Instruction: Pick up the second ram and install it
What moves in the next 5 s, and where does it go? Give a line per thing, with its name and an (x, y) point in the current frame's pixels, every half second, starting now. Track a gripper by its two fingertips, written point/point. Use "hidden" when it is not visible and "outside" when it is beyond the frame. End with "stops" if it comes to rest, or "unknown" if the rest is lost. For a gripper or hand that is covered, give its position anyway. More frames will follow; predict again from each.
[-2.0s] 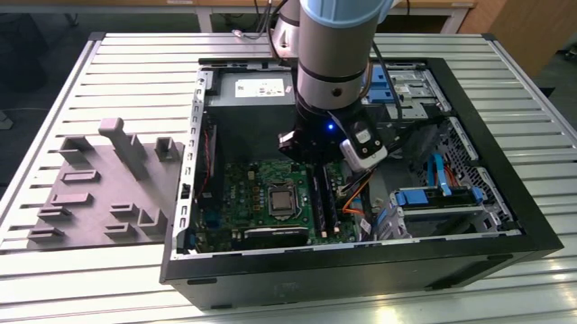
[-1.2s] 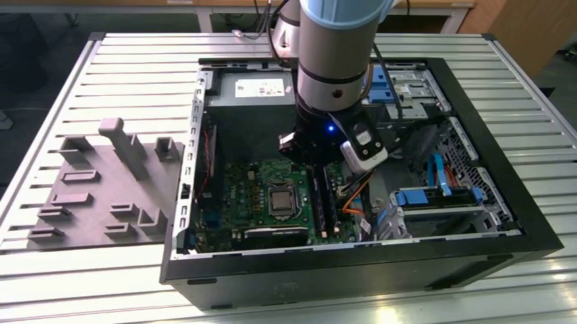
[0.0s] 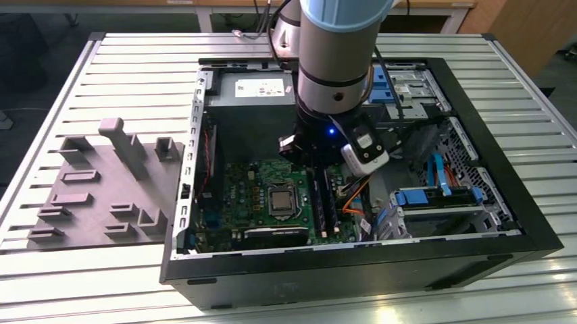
gripper: (319, 179)/(318, 179) (319, 180)/(319, 180) (319, 181)/(319, 181) (319, 182)/(319, 182) (319, 183)/(319, 183) (320, 184)/(319, 184) (320, 185)/(320, 185) (320, 186)/(320, 186) (320, 188)/(320, 188) stops

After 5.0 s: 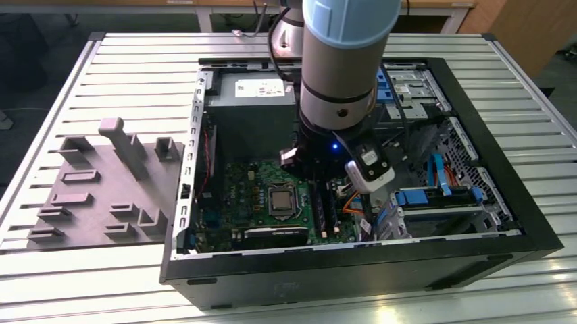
gripper: (321, 191)/(321, 191) (321, 193)/(321, 193) (322, 195)/(321, 195) (322, 196)/(321, 196) (322, 198)/(322, 198) (322, 200)/(322, 200) (323, 203)/(322, 203) (323, 205)/(323, 205) (324, 207)/(323, 207) stops

